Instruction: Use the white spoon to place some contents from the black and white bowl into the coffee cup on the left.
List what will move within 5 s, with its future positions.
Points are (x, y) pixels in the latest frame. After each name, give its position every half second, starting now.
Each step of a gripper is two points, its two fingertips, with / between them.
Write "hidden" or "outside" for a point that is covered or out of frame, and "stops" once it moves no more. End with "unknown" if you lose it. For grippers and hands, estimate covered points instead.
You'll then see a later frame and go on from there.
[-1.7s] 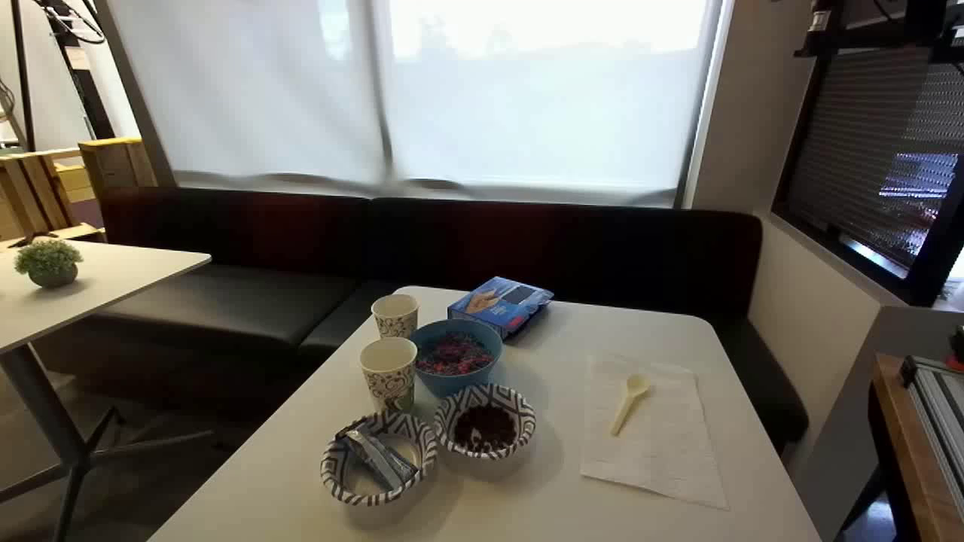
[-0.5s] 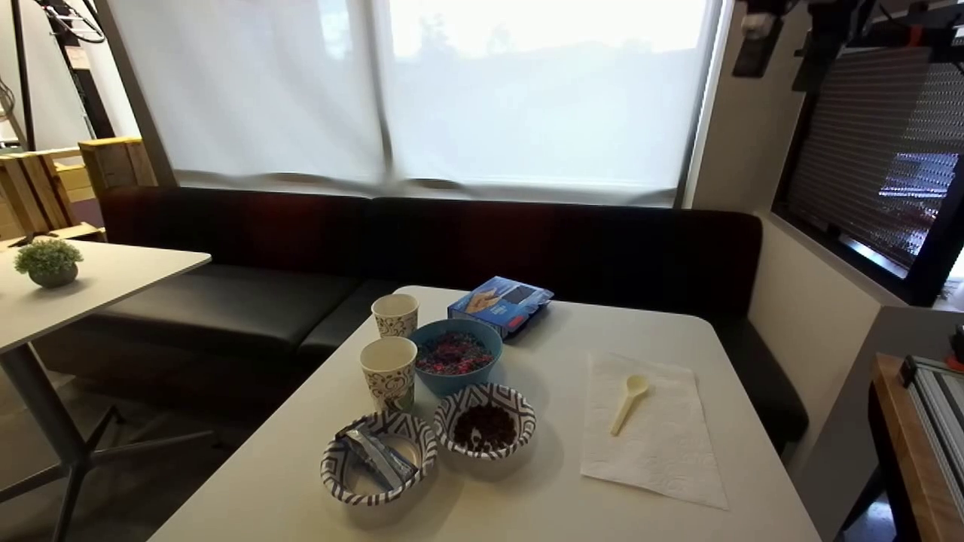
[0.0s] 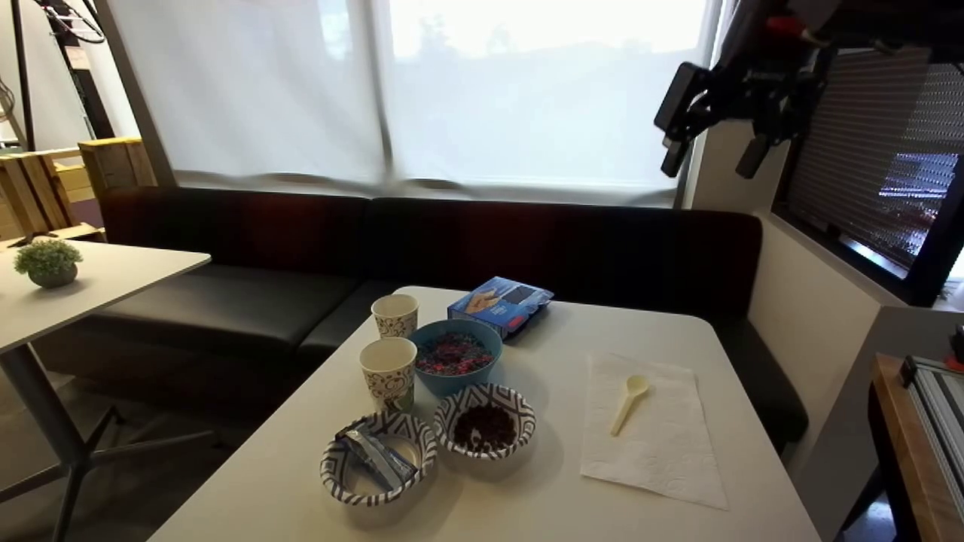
gripper: (737, 173)/(667, 172) (712, 244)/(639, 239) (722, 312)/(649, 295) (720, 320)/(651, 299) (712, 328)/(643, 311) (700, 353)/(635, 335) (682, 383)/(623, 359) (666, 401)/(611, 378) (647, 401)/(615, 387) (639, 404)/(619, 396) (636, 406)/(622, 400)

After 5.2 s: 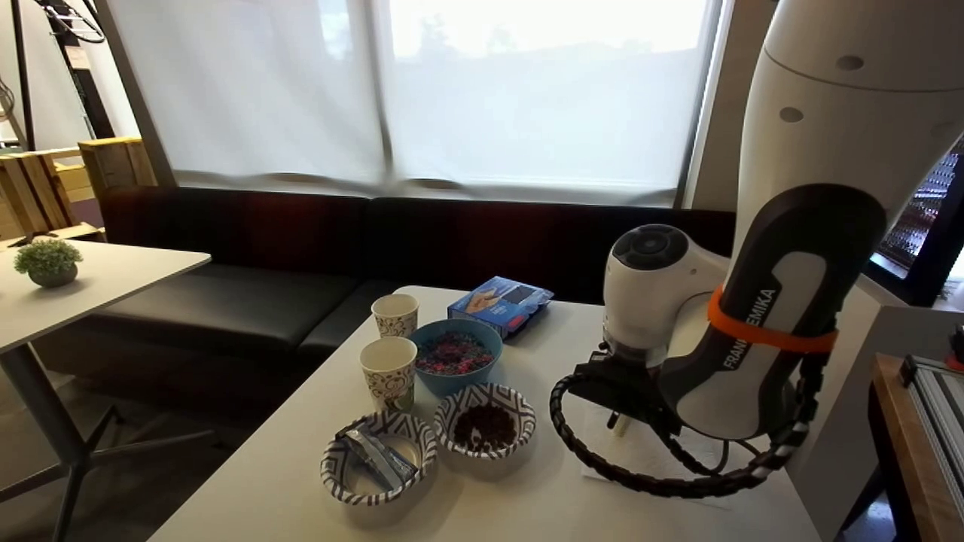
white plastic spoon: (631, 402) (643, 364) (646, 331) (620, 340) (588, 355) (563, 373) (545, 391) (521, 403) (506, 414) (501, 420) (497, 422)
gripper: (632, 403)/(624, 400) (650, 361)/(641, 360) (650, 336)/(640, 337) (634, 342)/(626, 343) (589, 348)/(580, 350) (561, 390)/(552, 392) (552, 403)/(543, 405) (527, 405)/(517, 405) (512, 419)/(503, 417) (511, 424)/(501, 422) (506, 426)/(497, 423)

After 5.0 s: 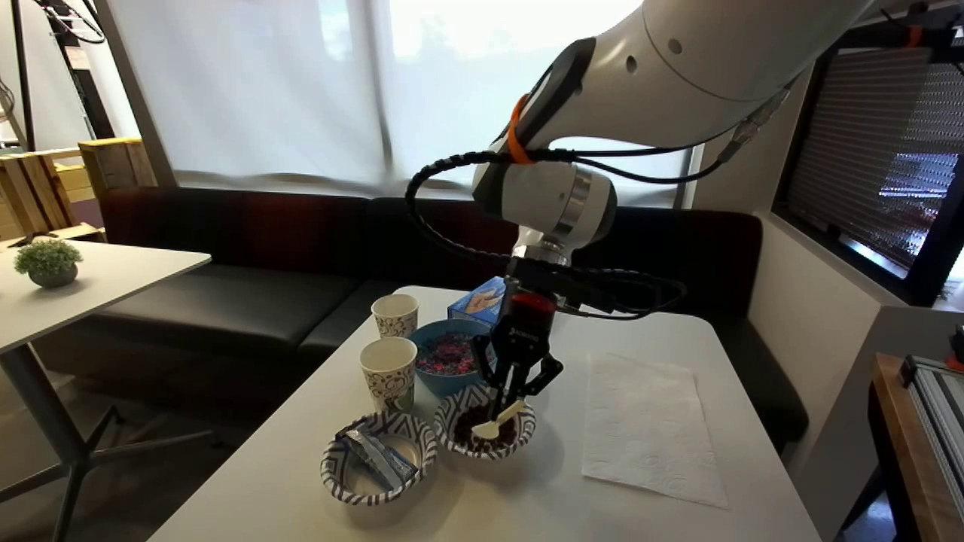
gripper: (506, 426)/(497, 423) (498, 432)/(489, 429) (488, 436)/(480, 432) (486, 437)/(477, 434) (493, 435)/(485, 431) (496, 429)/(488, 426) (498, 426)/(490, 423) (505, 421)/(496, 418) stops

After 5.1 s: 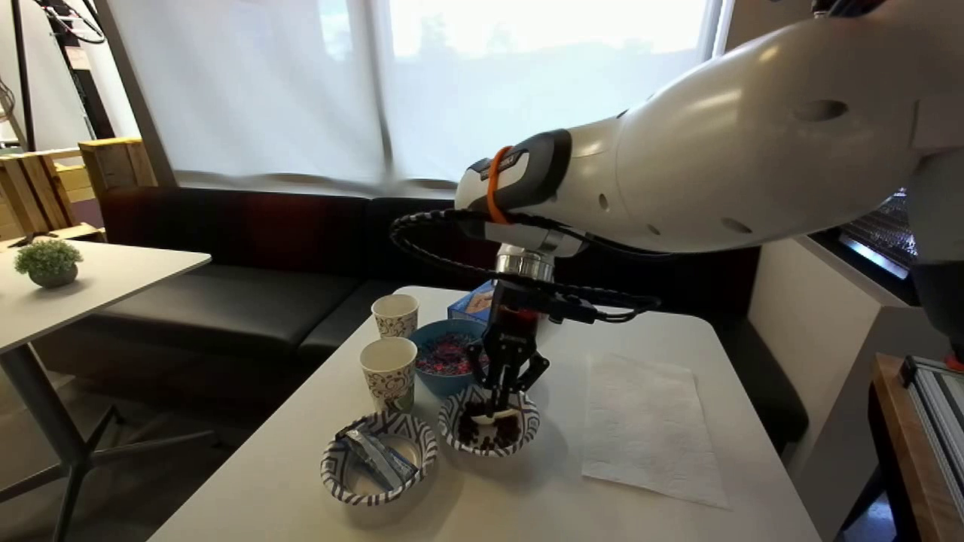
white plastic spoon: (494, 417) (491, 416) (491, 419) (496, 418) (501, 412) (502, 407) (505, 399) (507, 390) (498, 384) (488, 377) (476, 371)
gripper: (500, 418)/(492, 417) (498, 418)/(490, 418) (498, 419)/(490, 420) (503, 421)/(496, 422) (513, 419)/(505, 421) (513, 420)/(505, 422) (514, 416)/(507, 419) (514, 398)/(506, 400) (503, 379)/(495, 381) (478, 365)/(471, 368) (479, 364)/(471, 367)

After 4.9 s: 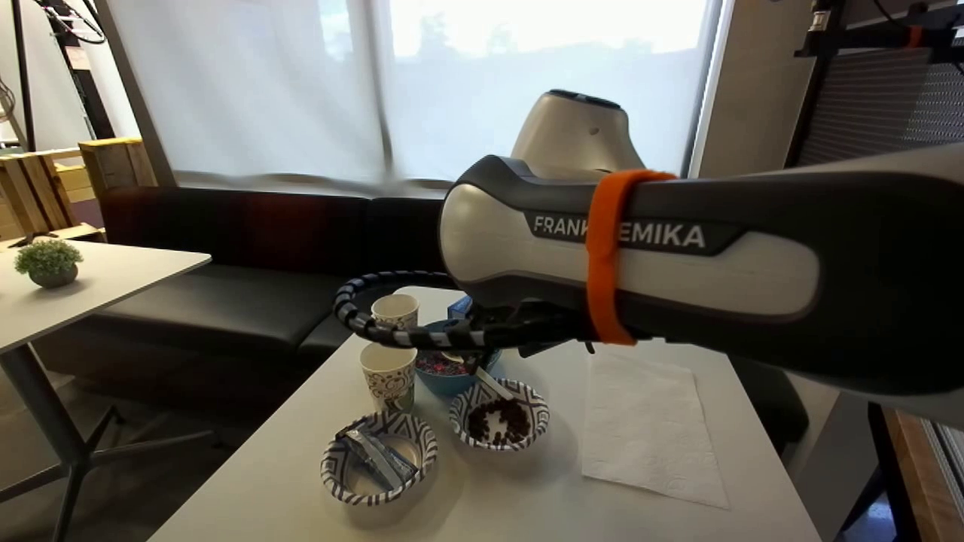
white plastic spoon: (479, 372) (458, 362) (429, 351) hidden hidden hidden hidden (417, 342) (413, 340) (412, 333) (413, 325)
gripper: (479, 364)/(471, 367) (460, 361)/(453, 364) (434, 347)/(427, 351) (424, 344)/(417, 348) (424, 345)/(417, 351) (427, 344)/(421, 350) (430, 337)/(426, 343) (429, 333)/(425, 340) (417, 332)/(414, 340) (416, 323)/(415, 331) (416, 310)/(416, 318)

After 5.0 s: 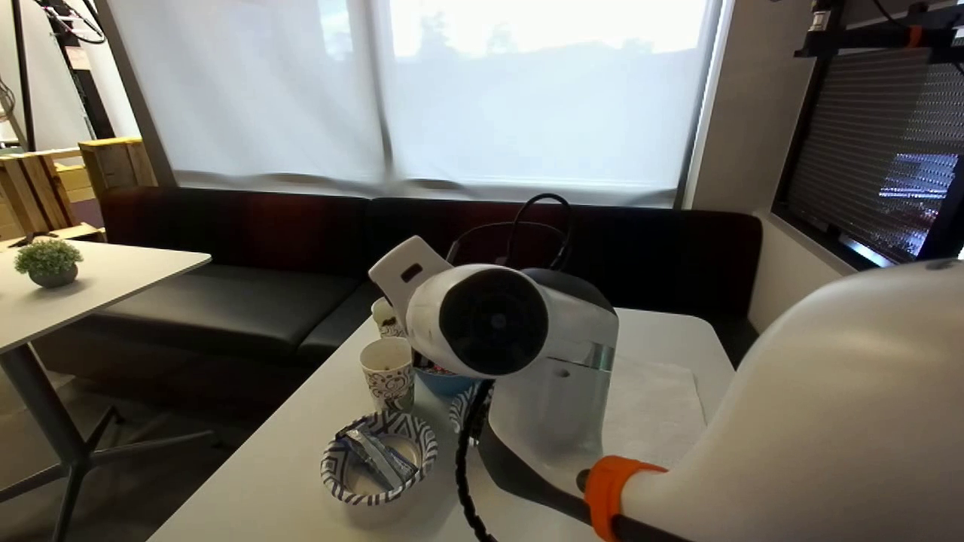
white plastic spoon: (413, 325) (404, 303) (396, 283) hidden hidden (512, 252) (553, 291) (569, 326) (584, 338) (608, 351) (625, 364)
gripper: (416, 310)/(416, 318) (410, 288)/(411, 296) (402, 262)/(402, 271) (440, 265)/(439, 274) (465, 243)/(463, 252) (510, 244)/(506, 251) (553, 282)/(549, 289) (574, 329)/(570, 335) (581, 334)/(577, 339) (609, 351)/(605, 356) (625, 364)/(621, 368)

